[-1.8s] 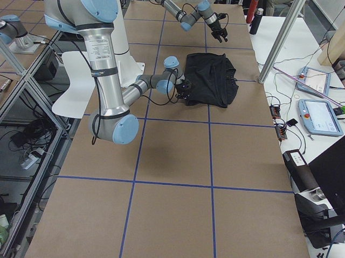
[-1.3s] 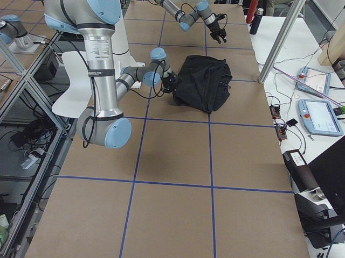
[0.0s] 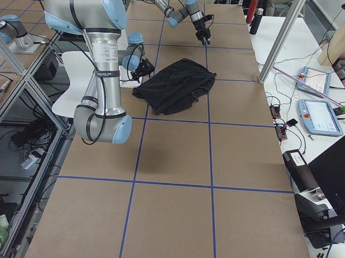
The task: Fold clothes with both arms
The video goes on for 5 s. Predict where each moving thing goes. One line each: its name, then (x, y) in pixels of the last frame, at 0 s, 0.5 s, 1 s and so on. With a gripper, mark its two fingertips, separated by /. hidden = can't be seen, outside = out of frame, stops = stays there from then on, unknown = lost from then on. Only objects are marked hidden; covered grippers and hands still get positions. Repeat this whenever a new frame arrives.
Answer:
black garment: (176, 86) (176, 86) (176, 86) (176, 86) (177, 85) (179, 83) (182, 82) (189, 80) (197, 78) (200, 77) (200, 77)
robot's left gripper: (204, 46)/(208, 45) (187, 52)/(191, 53) (181, 57)/(185, 58) (181, 59)/(185, 60) (182, 60)/(185, 61) (183, 60)/(184, 60) (194, 54)/(194, 54) (215, 54)/(215, 54) (228, 56)/(228, 56) (220, 46)/(223, 47) (213, 39)/(216, 40)
robot's right gripper: (149, 78)/(140, 83) (178, 74)/(168, 82) (188, 76)/(178, 84) (189, 78)/(179, 86) (189, 80)/(179, 88) (189, 80)/(179, 88) (189, 80)/(179, 88) (190, 78)/(180, 87) (191, 75)/(182, 83) (192, 69)/(184, 78) (181, 75)/(174, 82)

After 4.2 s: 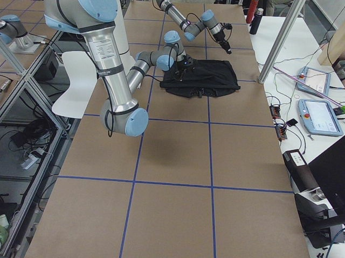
robot's left gripper: (228, 53)/(230, 53) (215, 41)/(217, 41) (213, 39)/(215, 40) (213, 39)/(216, 40) (213, 39)/(216, 39) (213, 39)/(216, 39) (213, 38)/(216, 39) (213, 38)/(216, 39) (213, 38)/(216, 39) (213, 38)/(216, 39) (206, 39)/(211, 38)
robot's right gripper: (193, 72)/(184, 81) (187, 70)/(180, 79) (175, 79)/(169, 86) (170, 82)/(163, 90) (169, 83)/(161, 90) (170, 85)/(163, 92) (170, 85)/(163, 92) (170, 86)/(164, 92) (168, 88)/(168, 89) (168, 87)/(168, 87) (167, 86)/(167, 86)

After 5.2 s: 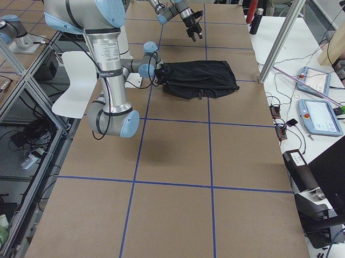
black garment: (199, 78) (199, 79) (199, 79) (198, 79) (198, 79) (197, 79) (195, 79) (191, 78) (187, 78) (193, 78) (197, 79)
robot's left gripper: (196, 42)/(201, 39) (169, 51)/(176, 49) (160, 60)/(167, 60) (158, 63)/(165, 63) (159, 65)/(164, 65) (161, 66)/(162, 66) (159, 60)/(159, 60) (158, 53)/(158, 53) (164, 46)/(164, 46) (183, 46)/(183, 46) (201, 48)/(201, 48)
robot's right gripper: (167, 85)/(167, 86) (166, 86)/(166, 86) (166, 86)/(166, 86) (166, 86)/(166, 86) (166, 86)/(166, 86) (166, 86)/(166, 86) (165, 86)/(165, 86) (155, 80)/(155, 80) (158, 75)/(158, 75) (179, 77)/(179, 77) (199, 82)/(199, 82)

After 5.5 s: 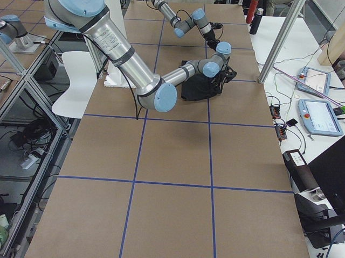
robot's left gripper: (217, 53)/(219, 53) (220, 48)/(226, 48) (217, 36)/(221, 38) (213, 17)/(211, 21) outside/(203, 2) outside outside outside outside stops
robot's right gripper: (217, 86)/(216, 87) (229, 79)/(222, 86) (230, 88)/(224, 98) (225, 105)/(224, 118) (211, 138)/(213, 154) (196, 155)/(198, 173) (189, 155)/(191, 172) (185, 152)/(188, 169) (186, 149)/(188, 166) stops

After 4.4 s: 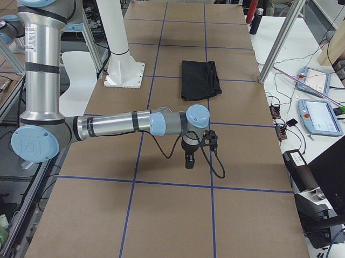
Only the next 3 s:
robot's right gripper: (186, 149)/(188, 166) (186, 149)/(188, 166) (188, 147)/(190, 164) (188, 148)/(190, 165) (190, 150)/(191, 167) (190, 153)/(191, 171) (193, 153)/(192, 170)

